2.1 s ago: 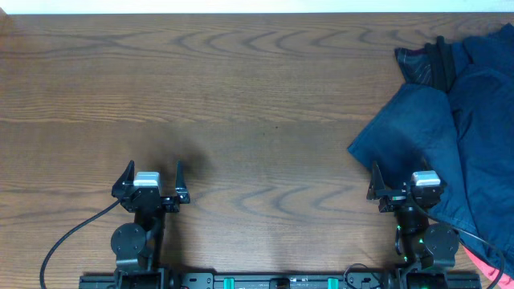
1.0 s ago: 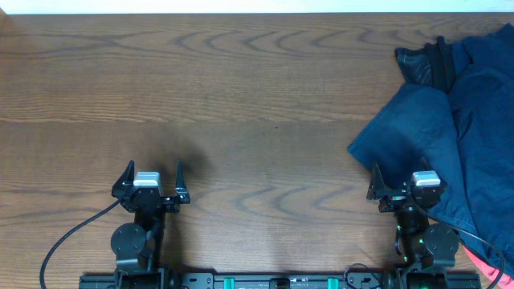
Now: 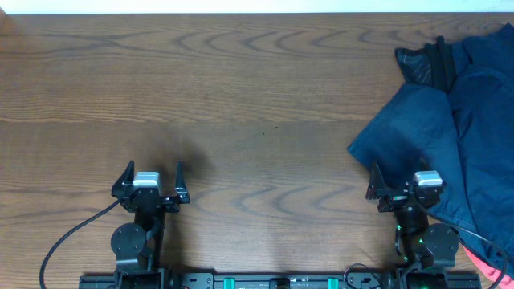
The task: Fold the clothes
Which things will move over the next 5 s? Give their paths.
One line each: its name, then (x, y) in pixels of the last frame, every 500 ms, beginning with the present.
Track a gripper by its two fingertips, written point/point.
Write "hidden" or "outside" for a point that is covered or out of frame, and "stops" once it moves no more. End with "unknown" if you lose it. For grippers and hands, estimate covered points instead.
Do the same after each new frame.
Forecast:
navy blue shorts: (492, 140) (492, 140) (492, 140) (492, 140) (492, 140) (492, 134) (492, 119) (458, 116) (393, 121) (359, 124) (357, 127)
robot's left gripper: (135, 163)/(179, 164) (151, 173)/(190, 173) (148, 173)/(188, 167) (151, 176)/(190, 169) (151, 176)/(190, 169) (151, 175)/(190, 168) (151, 175)/(190, 168) (151, 175)/(190, 168) (151, 175)/(190, 168) (152, 170)/(191, 163) (194, 162)/(226, 155)
robot's right gripper: (375, 161)/(419, 159) (379, 165)/(422, 167) (377, 152)/(420, 156) (452, 175)/(482, 211) (500, 198)/outside (499, 209)/outside (512, 183)/(512, 183) (373, 116)/(373, 116) (277, 121)/(277, 121) (262, 123)/(295, 115) (383, 117)/(425, 129)

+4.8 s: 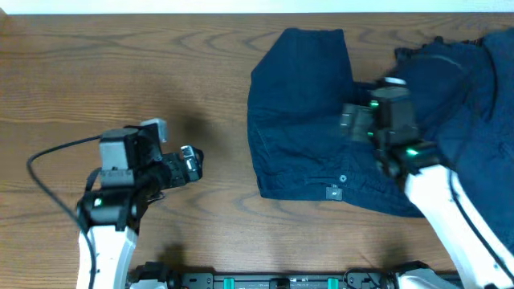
navy blue shorts: (357, 127) (357, 127) (357, 127) (287, 129) (248, 130) (227, 130) (225, 130) (221, 130) (212, 130) (202, 130) (200, 129)
robot's left gripper: (167, 162)/(203, 154) (230, 173)/(260, 163) (266, 183)/(275, 179) (199, 164)/(200, 164) (149, 161)/(171, 132) (205, 220)/(230, 204) (220, 237)/(238, 224) (209, 222)/(209, 222) (149, 200)/(150, 199) (150, 212)/(152, 211) (150, 212)/(152, 210)
robot's right gripper: (348, 110)/(388, 117) (397, 123)/(440, 139) (399, 127)/(443, 143) (402, 128)/(446, 145) (388, 143)/(428, 155) (374, 148)/(413, 159) (374, 149)/(412, 160) (352, 148)/(387, 154) (323, 159)/(353, 161) (310, 186)/(340, 177) (307, 202)/(331, 194)

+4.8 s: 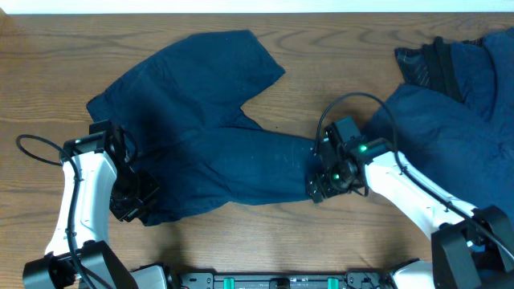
navy blue shorts: (198, 130) (202, 127) (207, 124) (211, 124) (215, 127) (209, 135) (219, 149) (226, 153) (228, 143) (231, 128) (234, 113)
robot's left gripper: (150, 212)/(152, 210) (150, 212)/(152, 210) (171, 210)/(172, 209) (180, 206)/(181, 205) (169, 193)/(169, 193) (178, 213)/(178, 212) (175, 254)/(194, 221) (183, 233)/(198, 209) (184, 203)/(185, 203) (187, 189)/(187, 189) (176, 142)/(176, 142)
robot's right gripper: (309, 193)/(338, 184) (319, 193)/(319, 193) (342, 134)/(342, 134) (354, 103)/(354, 103) (333, 65)/(333, 65) (342, 92)/(342, 92) (367, 130)/(367, 130) (368, 131)/(368, 131) (369, 134)/(369, 134) (362, 134)/(362, 134) (353, 132)/(353, 132)

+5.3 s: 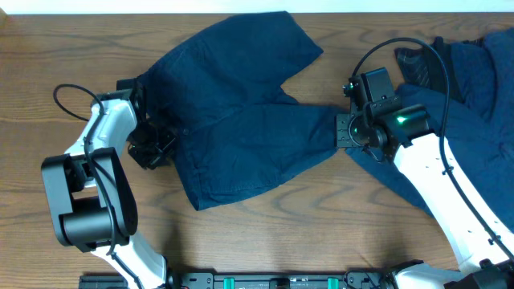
navy blue shorts: (234, 108) (234, 108) (234, 108) (235, 107) (235, 105) (235, 106) (231, 119) (223, 139) (218, 130) (213, 121) (210, 115)
robot's left gripper: (170, 164)/(172, 162) (184, 184)/(195, 175) (203, 220)/(212, 210) (207, 213)/(216, 201) (200, 210)/(215, 191) (198, 207)/(209, 192) (200, 223)/(201, 223) (198, 239)/(199, 238) (151, 179)/(152, 177) (137, 149)/(138, 148) (124, 155)/(133, 132)
robot's right gripper: (346, 131)/(346, 131) (345, 130)/(347, 130) (345, 131)/(347, 131) (346, 132)/(348, 132) (347, 132)/(348, 132) (347, 134)/(348, 134) (353, 133)/(353, 133) (356, 112)/(356, 112) (315, 49)/(315, 49) (293, 50)/(293, 50) (258, 54)/(281, 45)

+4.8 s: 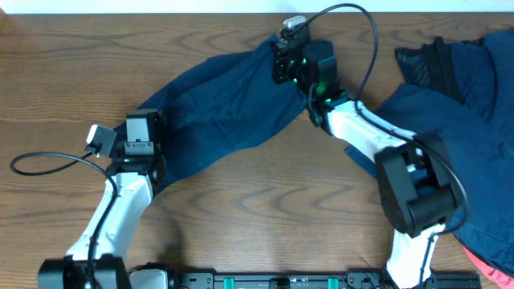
navy blue shorts: (210, 115) (210, 114) (210, 114) (210, 114) (215, 117) (248, 125) (260, 128) (261, 128) (264, 130) (263, 144) (251, 151)
robot's left gripper: (125, 151)/(130, 137) (120, 151)/(132, 128) (138, 153)/(152, 131) (156, 169)/(171, 149) (156, 170)/(172, 151) (162, 171)/(177, 155) (156, 156)/(180, 137) (165, 158)/(189, 139) (182, 146)/(183, 146) (177, 177)/(177, 177) (162, 171)/(163, 171)
robot's right gripper: (273, 43)/(274, 43) (261, 64)/(293, 53) (310, 81)/(342, 79) (293, 96)/(320, 90) (297, 96)/(297, 96) (349, 127)/(349, 127) (356, 131)/(356, 131) (355, 131)/(357, 131) (355, 131)/(359, 131) (378, 116)/(387, 115) (309, 111)/(309, 111)

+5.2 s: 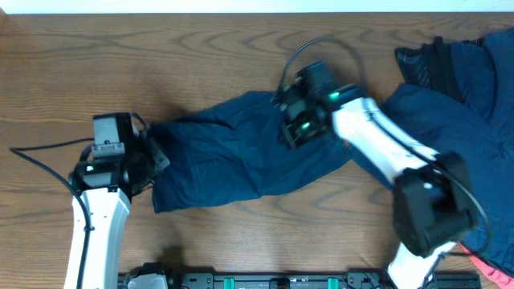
navy blue shorts: (245, 153) (217, 151) (215, 148) (222, 145) (227, 141) (227, 139) (240, 140) (246, 142) stops
robot's left gripper: (158, 160)/(159, 159) (150, 130)/(151, 130) (162, 119)/(163, 119) (164, 122)/(165, 121) (161, 118)/(162, 117) (177, 106)/(177, 106) (235, 104)/(235, 104) (259, 111)/(260, 111) (273, 119)/(274, 118) (271, 121)/(280, 116) (222, 113)/(231, 108)
robot's right gripper: (280, 141)/(280, 141) (222, 187)/(222, 187) (204, 191)/(204, 191) (270, 156)/(270, 156) (313, 146)/(313, 146) (301, 154)/(301, 154) (292, 161)/(292, 161) (292, 161)/(292, 161) (292, 161)/(292, 161) (292, 161)/(292, 161) (310, 150)/(310, 150)

